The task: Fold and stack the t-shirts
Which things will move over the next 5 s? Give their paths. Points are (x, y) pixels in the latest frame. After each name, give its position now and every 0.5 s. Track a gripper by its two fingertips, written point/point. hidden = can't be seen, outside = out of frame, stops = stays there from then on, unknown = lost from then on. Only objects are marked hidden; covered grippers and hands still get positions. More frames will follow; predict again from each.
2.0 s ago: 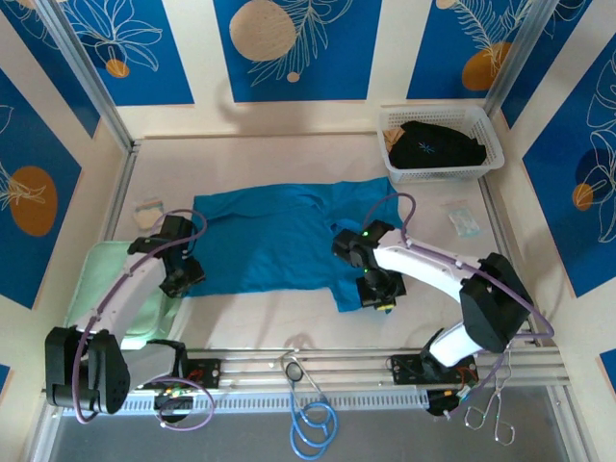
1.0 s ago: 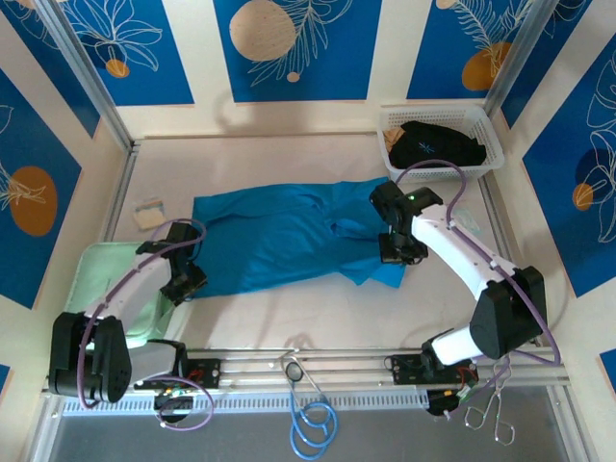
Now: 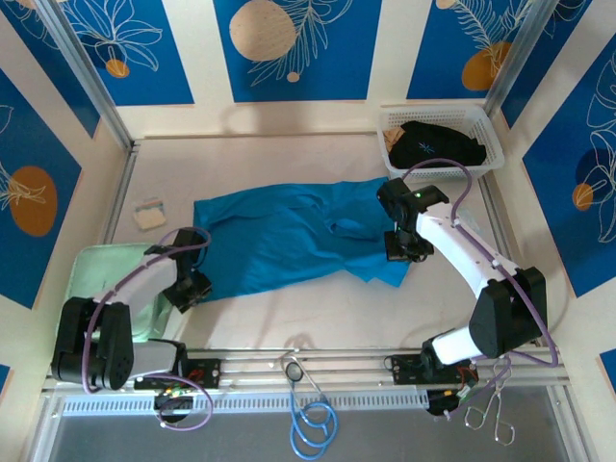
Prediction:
teal t-shirt: (298, 236) (298, 236) (299, 234) (300, 228) (301, 224) (301, 222) stops
robot's left gripper: (189, 306)/(202, 297) (191, 297)/(198, 292) (194, 291)/(194, 291) (189, 257)/(189, 257) (184, 243)/(185, 242) (188, 237)/(188, 236) (185, 239)/(191, 237) (176, 243)/(195, 234) (166, 236)/(198, 220) stops
robot's right gripper: (408, 258)/(409, 258) (408, 258)/(409, 258) (408, 257)/(408, 257) (399, 238)/(400, 238) (387, 217)/(388, 217) (385, 207)/(386, 207) (382, 206)/(382, 206) (376, 198)/(389, 197) (363, 222)/(381, 228) (346, 230)/(361, 237) (349, 223)/(353, 225)

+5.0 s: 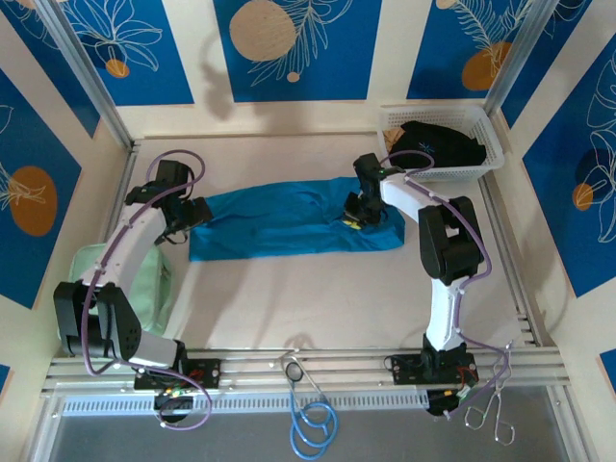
teal t-shirt: (300, 218) (299, 216) (299, 215) (299, 215) (299, 216) (290, 225) (276, 239) (268, 247) (268, 247) (270, 246) (295, 232)
robot's left gripper: (167, 233)/(200, 217) (167, 233)/(200, 218) (168, 235)/(201, 221) (184, 223)/(216, 213) (219, 211)/(232, 209) (209, 243)/(223, 240) (221, 292)/(237, 289) (219, 290)/(240, 284) (211, 289)/(227, 284) (223, 294)/(238, 289) (280, 280)/(294, 276)
robot's right gripper: (349, 223)/(352, 225) (345, 201)/(345, 201) (335, 202)/(340, 204) (342, 197)/(359, 203) (373, 226)/(374, 227) (359, 205)/(359, 206) (332, 191)/(333, 192) (318, 188)/(319, 188) (314, 203)/(315, 204) (311, 228)/(312, 228) (323, 206)/(323, 206)

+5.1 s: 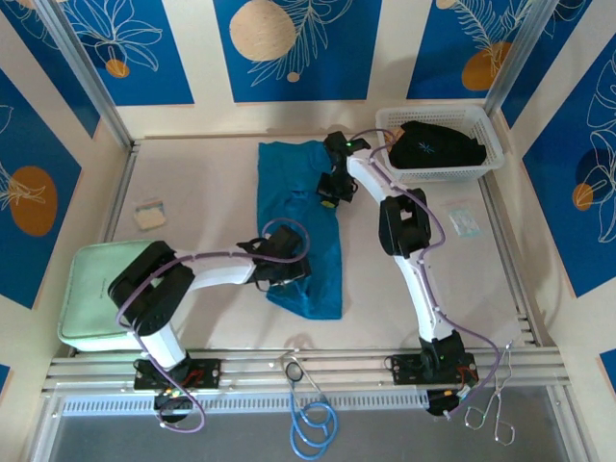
robot's left gripper: (291, 282)/(304, 277) (279, 298)/(294, 292) (265, 302)/(294, 293) (254, 225)/(291, 235) (240, 235)/(259, 276) (257, 297)/(248, 335) (269, 314)/(254, 347) (272, 305)/(261, 333) (266, 318)/(260, 330) (263, 320)/(263, 320) (256, 308)/(256, 308)
robot's right gripper: (328, 206)/(328, 206) (332, 210)/(332, 210) (330, 210)/(331, 210) (338, 192)/(351, 189) (349, 290)/(353, 269) (349, 338)/(346, 316) (337, 337)/(333, 316) (335, 332)/(332, 314) (334, 326)/(332, 317) (333, 322)/(332, 321) (336, 326)/(336, 325)

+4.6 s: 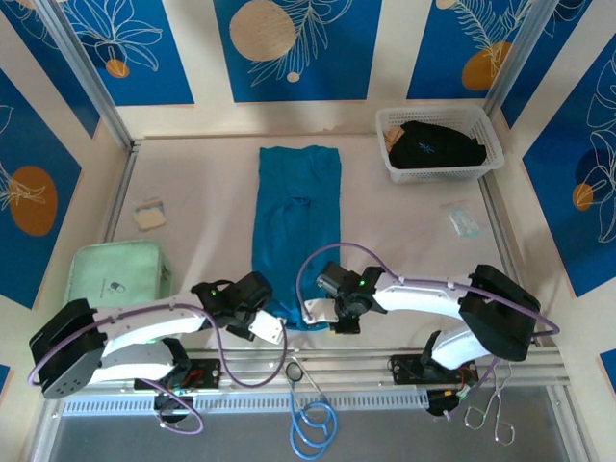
teal t-shirt: (297, 239) (299, 232) (299, 224) stops
robot's left gripper: (262, 318)/(262, 318) (254, 304)/(254, 304) (261, 246)/(261, 246) (266, 215)/(266, 215) (269, 212)/(269, 213) (259, 186)/(268, 214) (263, 198)/(263, 233) (262, 254)/(248, 284) (265, 252)/(251, 278) (255, 269)/(251, 276) (254, 267)/(253, 267)
robot's right gripper: (334, 323)/(334, 323) (336, 323)/(335, 322) (338, 251)/(338, 251) (338, 227)/(338, 226) (336, 223)/(336, 222) (333, 207)/(346, 194) (331, 241)/(338, 220) (335, 287)/(335, 269) (330, 283)/(330, 265) (328, 274)/(328, 265) (327, 269)/(327, 268)

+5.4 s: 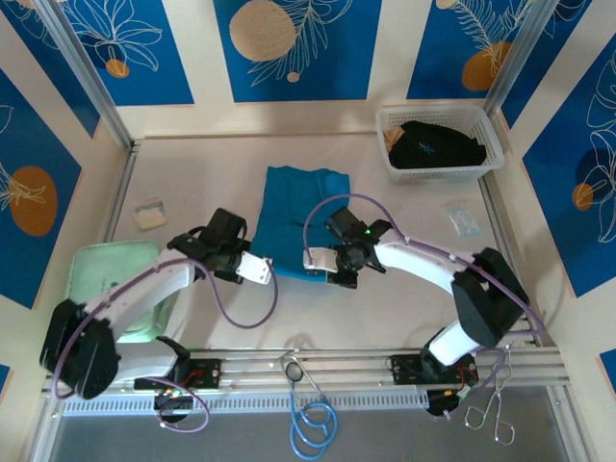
teal t-shirt: (300, 226) (298, 247) (298, 242) (297, 236) (298, 227) (296, 225) (296, 225) (296, 225) (298, 224) (300, 208) (303, 188)
robot's left gripper: (250, 262)/(250, 262) (245, 279)/(245, 280) (255, 233)/(255, 234) (257, 201)/(257, 202) (261, 201)/(261, 202) (249, 176)/(259, 203) (205, 135)/(241, 151) (229, 235)/(256, 238) (250, 238)/(264, 239) (266, 225)/(267, 225) (273, 190)/(274, 190)
robot's right gripper: (331, 278)/(331, 278) (338, 287)/(338, 287) (345, 236)/(345, 235) (338, 212)/(339, 212) (337, 202)/(337, 202) (336, 194)/(348, 185) (354, 177)/(371, 178) (334, 228)/(351, 231) (333, 233)/(346, 236) (335, 227)/(336, 228) (343, 187)/(343, 187)

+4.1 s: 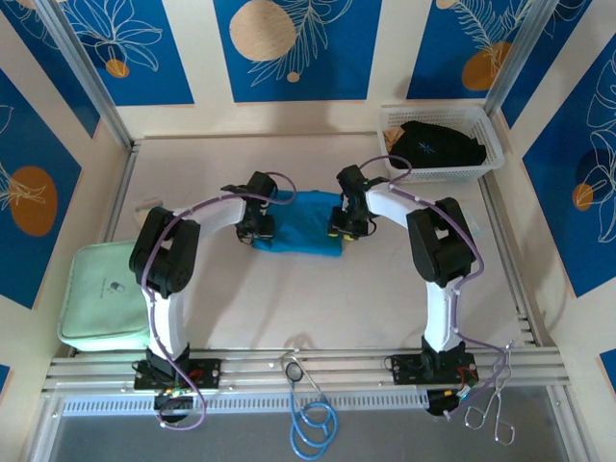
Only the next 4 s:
teal t-shirt: (298, 223) (301, 204) (303, 184) (305, 169) stops
robot's left gripper: (254, 235)/(266, 235) (268, 220)/(268, 220) (274, 185)/(274, 185) (260, 179)/(278, 183) (232, 143)/(266, 150) (187, 181)/(226, 189) (179, 227)/(215, 230) (179, 222)/(213, 223) (180, 219)/(214, 220)
robot's right gripper: (334, 234)/(344, 237) (336, 221)/(337, 221) (343, 183)/(344, 183) (334, 175)/(351, 179) (345, 146)/(376, 151) (379, 190)/(414, 188) (392, 238)/(426, 237) (394, 223)/(425, 223) (390, 213)/(420, 213)

